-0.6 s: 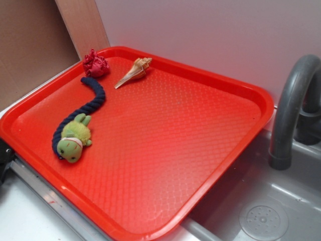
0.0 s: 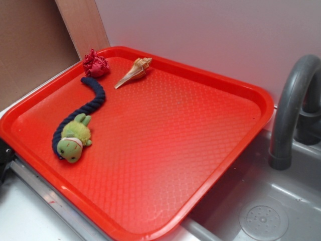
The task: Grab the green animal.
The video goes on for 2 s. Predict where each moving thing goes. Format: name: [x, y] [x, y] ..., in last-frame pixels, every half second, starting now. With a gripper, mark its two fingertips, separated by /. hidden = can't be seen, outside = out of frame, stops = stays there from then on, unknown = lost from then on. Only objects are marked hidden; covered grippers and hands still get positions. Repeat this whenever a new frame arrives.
black robot gripper: outside outside [33, 108]/[57, 110] [66, 136]/[90, 138] [71, 136]/[93, 140]

